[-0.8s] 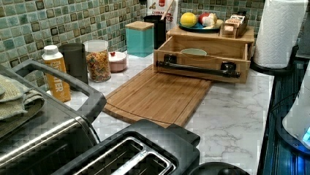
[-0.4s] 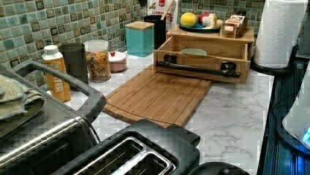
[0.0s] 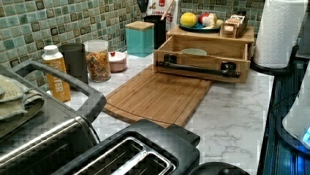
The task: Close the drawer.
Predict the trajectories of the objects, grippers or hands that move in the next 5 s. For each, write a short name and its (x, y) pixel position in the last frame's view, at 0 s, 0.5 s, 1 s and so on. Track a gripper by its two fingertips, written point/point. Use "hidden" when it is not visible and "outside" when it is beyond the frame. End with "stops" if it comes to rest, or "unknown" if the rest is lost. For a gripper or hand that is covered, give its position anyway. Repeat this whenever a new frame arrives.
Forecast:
wooden drawer with black handle: (203, 59) (203, 59) (203, 59) (203, 59) (203, 59) (203, 58) (204, 58) (204, 57) (206, 53) (208, 50) (209, 48)
robot gripper: (144, 13)/(143, 12) (154, 32)/(153, 31) (160, 50)/(160, 48) (161, 64)/(161, 62) (170, 76)/(171, 74) (181, 85)/(182, 83) (188, 84)/(188, 82) (194, 82)/(194, 80) (198, 76)/(198, 74) (196, 72)/(196, 70) (197, 68)/(197, 66)

